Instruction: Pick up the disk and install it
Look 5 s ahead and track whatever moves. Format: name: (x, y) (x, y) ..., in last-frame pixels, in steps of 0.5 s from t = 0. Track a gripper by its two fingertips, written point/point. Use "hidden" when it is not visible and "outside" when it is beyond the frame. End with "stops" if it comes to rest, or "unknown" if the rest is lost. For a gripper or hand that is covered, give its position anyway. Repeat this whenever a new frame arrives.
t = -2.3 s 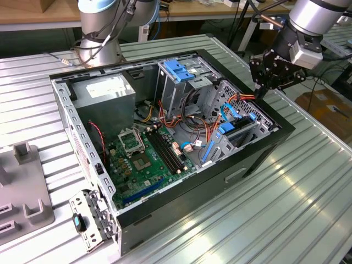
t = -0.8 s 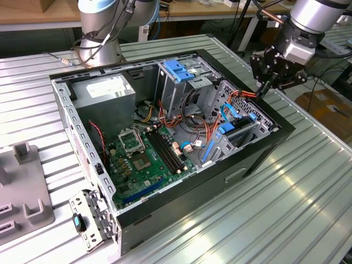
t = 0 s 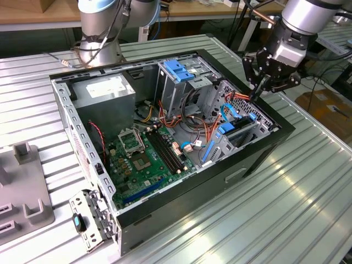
gripper: (253, 95)/(255, 96) (248, 97)/(251, 98) (248, 98)/(250, 99) (248, 99)/(251, 100) (248, 99)/(251, 100) stops

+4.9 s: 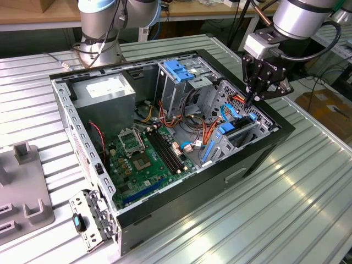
gripper: (250, 101)/(252, 102) (250, 101)/(252, 102) (250, 101)/(252, 103) (248, 102)/(250, 104) (248, 104)/(250, 106) (248, 105)/(250, 107) (248, 105)/(250, 107) (248, 105)/(249, 107) stops

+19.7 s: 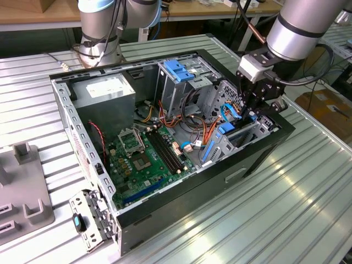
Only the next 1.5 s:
gripper: (244, 114)/(246, 116) (244, 113)/(248, 117) (247, 108)/(251, 112) (248, 105)/(252, 109)

